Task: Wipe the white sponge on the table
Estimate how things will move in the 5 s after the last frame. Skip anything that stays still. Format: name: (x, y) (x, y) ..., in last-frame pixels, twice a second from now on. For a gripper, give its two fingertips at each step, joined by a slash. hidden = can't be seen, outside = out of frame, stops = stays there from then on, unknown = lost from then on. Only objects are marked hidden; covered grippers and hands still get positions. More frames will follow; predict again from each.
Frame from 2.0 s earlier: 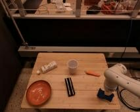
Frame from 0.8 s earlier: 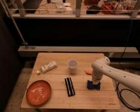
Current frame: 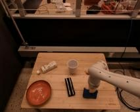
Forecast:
dark blue sponge: (90, 94) (101, 99) (106, 95) (105, 87) (98, 84) (92, 86) (94, 95) (101, 96) (106, 96) (103, 92) (101, 87)
robot's right gripper: (92, 92)/(91, 91) (102, 97)/(102, 96) (112, 95)/(112, 94) (107, 85)/(107, 84) (99, 81)/(99, 80) (91, 84)/(91, 83) (94, 92)/(94, 91) (101, 97)/(101, 96) (109, 93)/(109, 92) (108, 89)/(108, 88) (98, 82)/(98, 82)

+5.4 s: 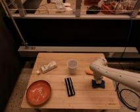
robot's right gripper: (98, 82)/(98, 82) (98, 82)/(98, 82) (99, 83)/(98, 81) (99, 85)/(98, 80) (98, 82)/(98, 82) (98, 82)/(98, 82) (98, 82)/(98, 82) (98, 83)/(98, 82) (99, 85)/(98, 80) (100, 88)/(97, 76) (99, 90)/(96, 76)

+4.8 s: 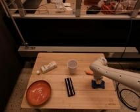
dark blue sponge: (98, 84) (98, 88) (97, 92) (97, 92) (96, 92) (93, 91) (89, 90) (93, 94) (99, 98) (101, 97) (99, 91)
robot's right gripper: (100, 89)/(97, 76) (96, 91)/(92, 77) (98, 91)/(93, 78) (102, 95)/(97, 81) (101, 95)/(97, 85) (96, 89)/(96, 88) (89, 89)/(88, 88) (89, 89)/(88, 88) (98, 95)/(97, 94) (104, 97)/(103, 96) (101, 88)/(101, 87)

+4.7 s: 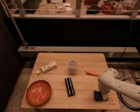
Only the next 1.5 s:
dark blue sponge: (101, 95) (97, 88) (90, 91) (91, 95)
robot's right gripper: (103, 94)/(102, 93) (99, 85)/(98, 84) (90, 87)/(90, 87) (91, 93)/(91, 92)

